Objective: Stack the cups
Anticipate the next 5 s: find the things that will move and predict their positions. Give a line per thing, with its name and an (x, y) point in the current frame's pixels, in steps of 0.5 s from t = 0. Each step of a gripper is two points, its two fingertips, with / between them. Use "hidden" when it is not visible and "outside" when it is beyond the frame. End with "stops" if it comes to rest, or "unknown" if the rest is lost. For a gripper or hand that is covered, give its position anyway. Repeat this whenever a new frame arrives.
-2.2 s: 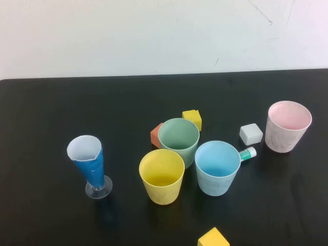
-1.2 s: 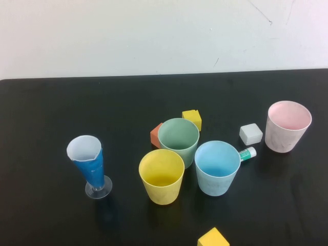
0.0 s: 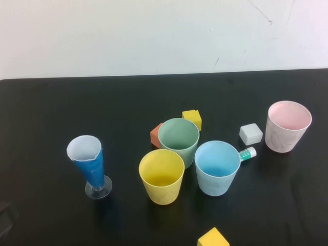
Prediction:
yellow cup: (162, 177) (162, 177) (162, 177) (159, 167) (153, 143) (152, 122) (170, 125) (177, 136) stops
left gripper: (16, 217)/(11, 205) (75, 174)/(80, 164) (137, 154)/(148, 144) (151, 150)/(165, 139) (142, 135)/(160, 127) (139, 123)/(160, 118) (155, 123)/(178, 118) (139, 101)/(162, 97) (92, 154)/(113, 131) (58, 219)/(69, 197) (53, 235)/(59, 223)

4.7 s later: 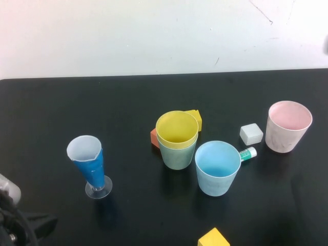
yellow cup: (177, 136) (177, 136) (177, 136) (177, 136) (177, 136) (177, 136) (177, 136) (177, 136) (177, 136) (179, 137) (184, 138)
light blue cup: (217, 168) (217, 168) (217, 168) (217, 168) (217, 168) (219, 170) (221, 171) (215, 153) (205, 122) (197, 116) (191, 127)
pink cup: (288, 127) (288, 127) (277, 123) (288, 74) (230, 126) (227, 142) (224, 158) (218, 146) (209, 115) (201, 109) (194, 120)
white cube: (251, 134) (251, 134) (243, 131) (241, 131) hidden hidden hidden hidden (241, 131) stops
left gripper: (50, 232)/(56, 219) (54, 237)/(60, 225) (55, 240)/(61, 229) (56, 239)/(62, 228) (58, 240)/(64, 229) (59, 241)/(65, 230) (60, 242)/(66, 231) (58, 242)/(64, 231) (54, 241)/(60, 230) stops
right gripper: outside (282, 99)/(289, 104) (271, 111)/(284, 122) (292, 64)/(297, 73) (229, 116)/(241, 124) (224, 132)/(233, 141) (218, 148)/(225, 158) (211, 137)/(217, 147) (203, 110)/(209, 118) (194, 105)/(202, 113) (186, 114)/(196, 124)

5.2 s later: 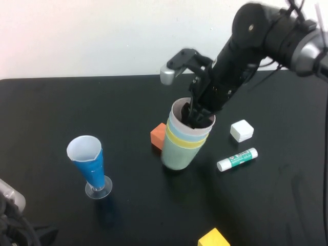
yellow cup: (186, 138) (213, 146) (247, 158) (244, 179) (238, 178) (233, 177) stops
green cup: (183, 145) (211, 152) (245, 165) (243, 185) (238, 184) (232, 183) stops
light blue cup: (188, 131) (215, 139) (248, 152) (244, 173) (239, 172) (234, 170) stops
pink cup: (191, 124) (217, 132) (249, 144) (244, 167) (239, 165) (234, 163) stops
left gripper: (52, 241)/(58, 230) (52, 242)/(58, 231) (53, 242)/(59, 232) (55, 244)/(60, 235) (52, 242)/(57, 232) (49, 240)/(55, 229) (45, 237)/(50, 225) (41, 234)/(44, 221) (38, 231)/(40, 218) (39, 233)/(40, 221) outside
right gripper: (183, 118)/(193, 128) (204, 129)/(212, 138) (233, 142)/(240, 152) (231, 163)/(237, 173) (226, 162)/(232, 172) (220, 161)/(227, 171) outside outside outside outside outside

